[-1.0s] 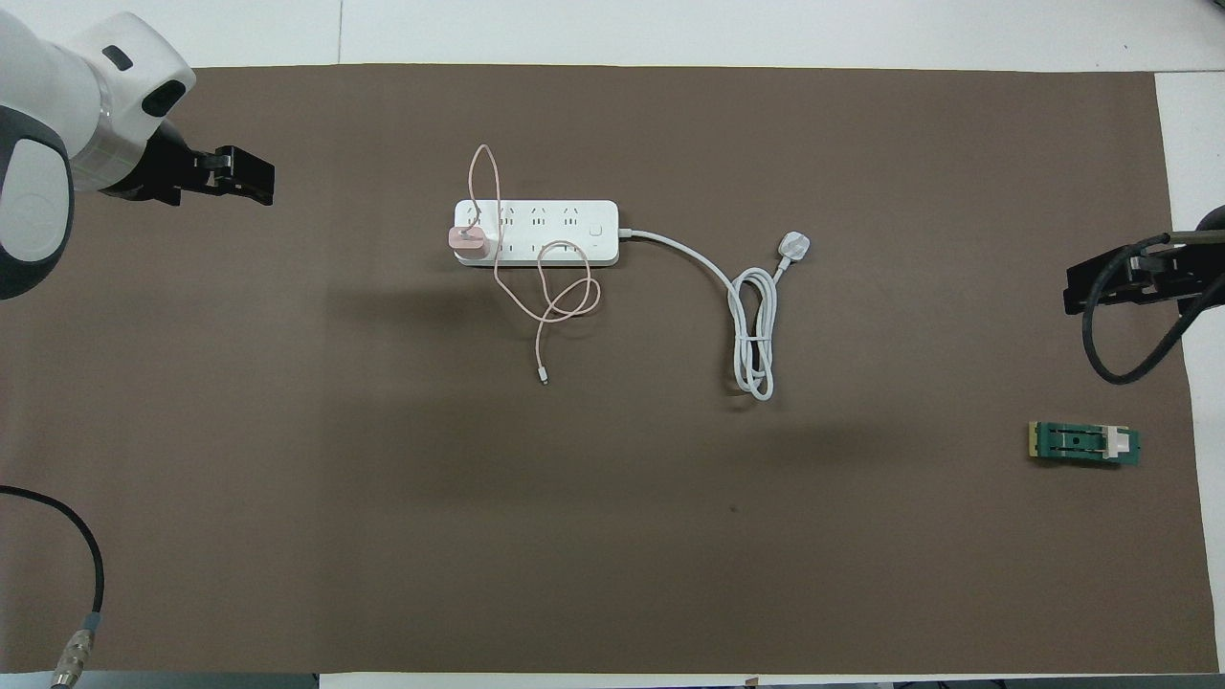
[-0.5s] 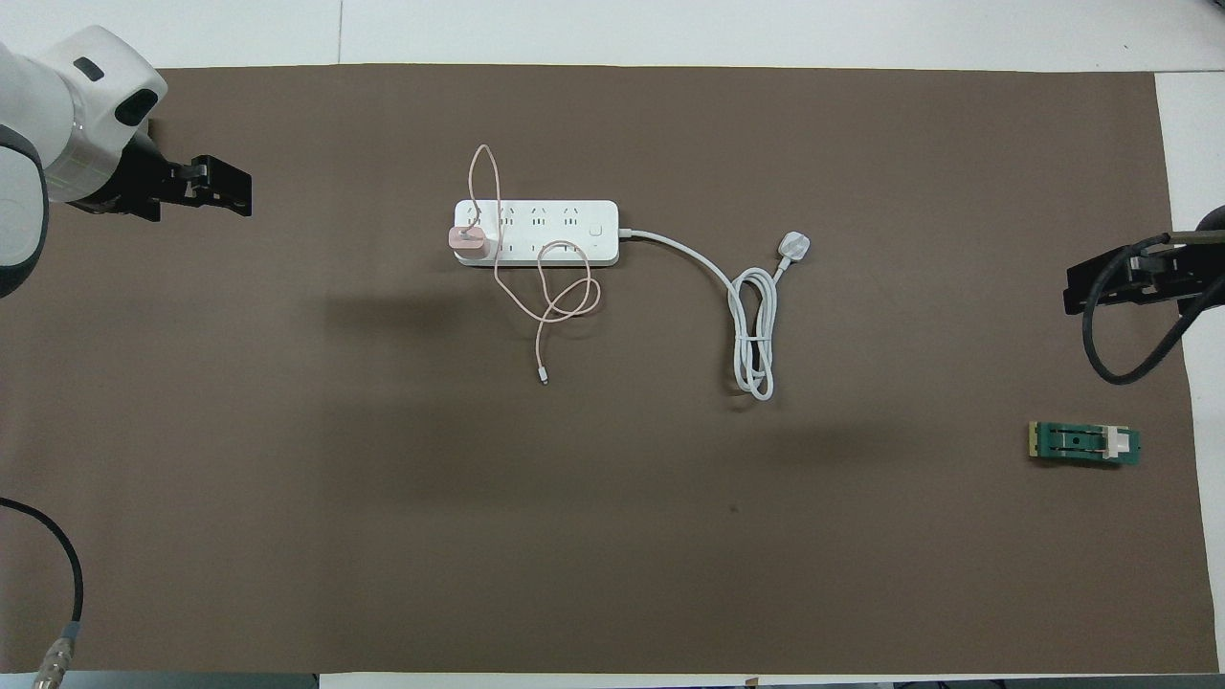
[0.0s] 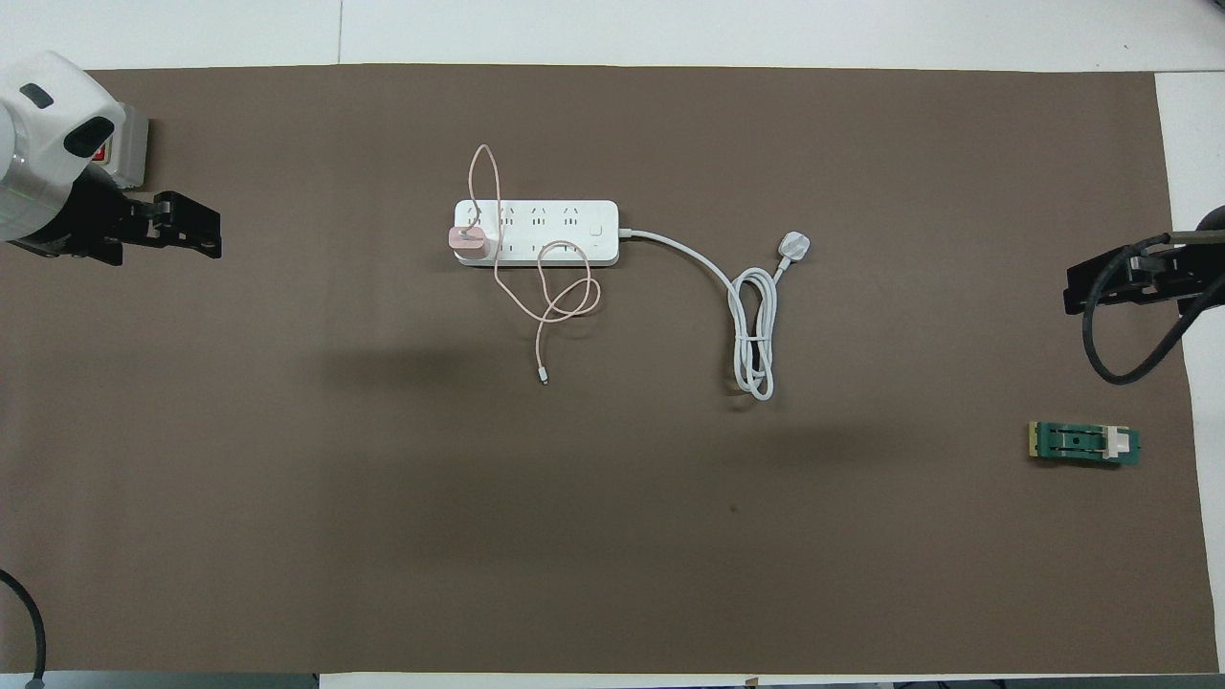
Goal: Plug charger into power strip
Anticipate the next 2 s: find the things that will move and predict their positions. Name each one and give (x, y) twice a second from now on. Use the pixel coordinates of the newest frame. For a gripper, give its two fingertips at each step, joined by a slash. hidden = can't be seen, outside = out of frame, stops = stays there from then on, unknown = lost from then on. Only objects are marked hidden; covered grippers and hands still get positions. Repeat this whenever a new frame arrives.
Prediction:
robot's left gripper: (210, 246)/(116, 254) (165, 279)/(61, 289) (172, 289)/(69, 297) (164, 281)/(60, 286) (160, 271)/(55, 277)

